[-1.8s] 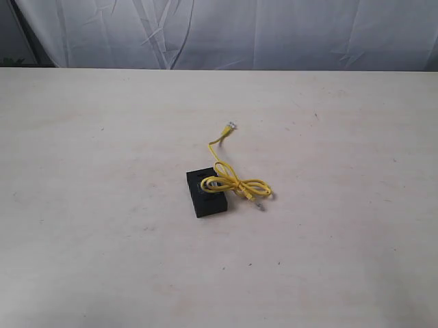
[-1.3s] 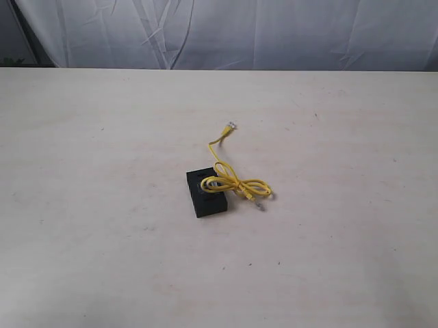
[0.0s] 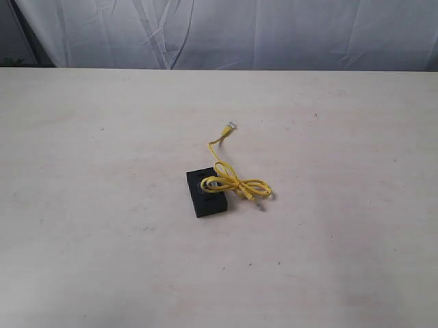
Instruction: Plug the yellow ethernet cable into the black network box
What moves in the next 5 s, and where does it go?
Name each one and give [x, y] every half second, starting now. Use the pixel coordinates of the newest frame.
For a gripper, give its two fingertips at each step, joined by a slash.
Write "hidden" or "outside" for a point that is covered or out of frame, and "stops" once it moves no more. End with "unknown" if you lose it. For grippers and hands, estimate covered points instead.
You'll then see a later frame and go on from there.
yellow ethernet cable: [235, 178] [235, 178] [235, 178] [235, 178] [235, 178] [235, 178] [235, 178] [257, 180] [288, 203] [319, 226] [344, 244]
robot's right gripper: outside [419, 56]/[419, 56] [262, 111]/[262, 111] [202, 156]/[202, 156] [208, 156]/[208, 155] [194, 141]/[225, 133] [196, 148]/[228, 142] [225, 151]/[227, 150] [277, 164]/[279, 162] [293, 220]/[294, 218] [294, 248]/[303, 214]

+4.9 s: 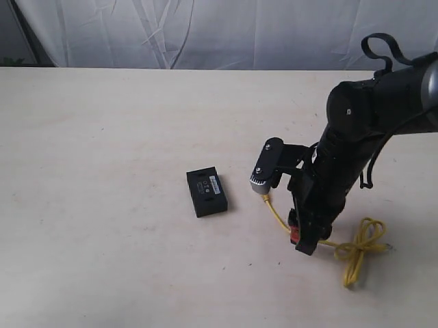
yellow ethernet cable: [344, 244] [344, 244] [344, 244] [344, 244] [346, 244] [360, 241] [375, 228] [380, 229] [379, 227] [374, 227] [369, 227]
robot's left gripper: outside outside outside outside outside outside outside outside [68, 136]/[68, 136] [167, 145]/[167, 145] [198, 147]/[199, 147]
robot's right gripper: [296, 243]/[302, 219] [260, 201]/[290, 183] [256, 201]/[280, 188] [255, 203]/[277, 191] [255, 202]/[276, 190] [273, 208]/[278, 203] [282, 228]/[284, 219] [290, 228]/[293, 222] [286, 218]/[290, 212] [281, 218]/[284, 211] [272, 219]/[275, 212]

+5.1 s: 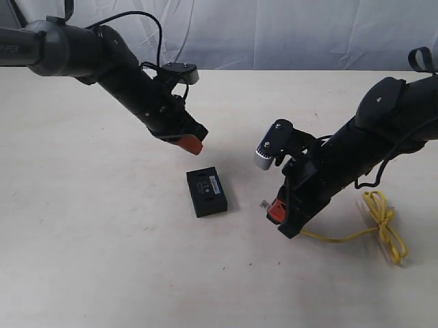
yellow ethernet cable: [368, 228] [366, 228] [365, 229] [366, 234] [368, 243] [369, 252] [370, 249] [370, 247] [348, 232] [341, 232] [340, 232]
black network box: [207, 192] [208, 194] [209, 196] [210, 197] [210, 197] [210, 197] [212, 199] stops
robot's left gripper: [200, 151]/[200, 151] [196, 170]/[196, 171] [183, 193]/[184, 193] [176, 160]/[176, 160] [203, 158]/[203, 158] [207, 176]/[207, 176] [199, 195]/[199, 195] [185, 197]/[185, 197] [191, 200]/[191, 200] stops
robot's right gripper: [271, 220]/[274, 213] [269, 220]/[272, 213] [269, 221]/[272, 214] [270, 225]/[275, 221] [273, 226]/[280, 223] [278, 218]/[286, 215] [276, 220]/[283, 217] [280, 232]/[285, 226] [256, 225]/[261, 219] [245, 217]/[249, 210] [242, 224]/[259, 198]

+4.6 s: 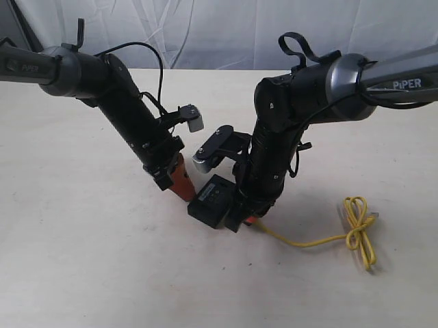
yellow ethernet cable: [340, 232] [340, 232] [340, 232] [340, 232] [340, 232] [338, 220] [335, 209] [332, 211] [328, 213] [326, 215] [325, 217]
robot's left gripper: [193, 198]/[194, 199] [193, 198]/[194, 199] [193, 198]/[194, 199] [193, 198]/[194, 199] [194, 198]/[194, 198] [194, 198]/[194, 198] [198, 191]/[198, 191] [203, 196]/[203, 196] stops
robot's right gripper: [244, 220]/[251, 210] [244, 216]/[259, 193] [244, 226]/[263, 200] [242, 230]/[261, 204] [242, 231]/[259, 209] [262, 235]/[264, 228] [247, 224]/[250, 217] [239, 218]/[243, 211] [238, 222]/[241, 215] [242, 230]/[246, 224] [232, 226]/[237, 220]

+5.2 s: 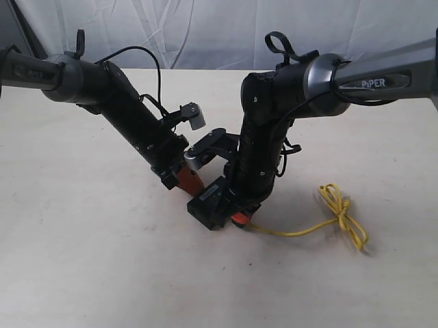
yellow ethernet cable: [324, 218] [328, 217] [331, 215] [330, 214] [330, 214] [329, 213] [330, 206] [330, 200] stops
black network box: [214, 202] [215, 202] [215, 200] [215, 197] [215, 198] [215, 196] [217, 191] [219, 186] stops
robot's left gripper: [204, 195]/[204, 196] [203, 196]/[203, 196] [203, 196]/[203, 196] [203, 196]/[203, 196] [204, 194]/[204, 195] [203, 194]/[203, 194] [203, 193]/[203, 193] [200, 189]/[200, 189] [193, 179]/[193, 180] [152, 129]/[152, 129] [89, 90]/[89, 90]
robot's right gripper: [237, 223]/[242, 217] [239, 219]/[244, 214] [239, 216]/[244, 210] [238, 208]/[242, 202] [236, 212]/[241, 206] [233, 209]/[237, 203] [241, 199]/[244, 192] [241, 196]/[244, 189] [240, 207]/[254, 178] [280, 156]/[280, 155] [368, 106]/[368, 106]

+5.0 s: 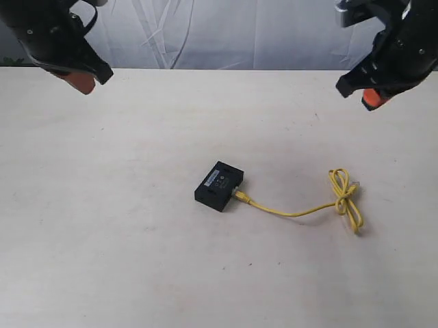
robot's left gripper: [89, 90]/[89, 90] [41, 79]/[41, 79] outside outside outside outside outside outside outside stops
robot's right gripper: [368, 106]/[368, 106] [421, 92]/[421, 92] outside outside outside outside outside outside outside outside outside

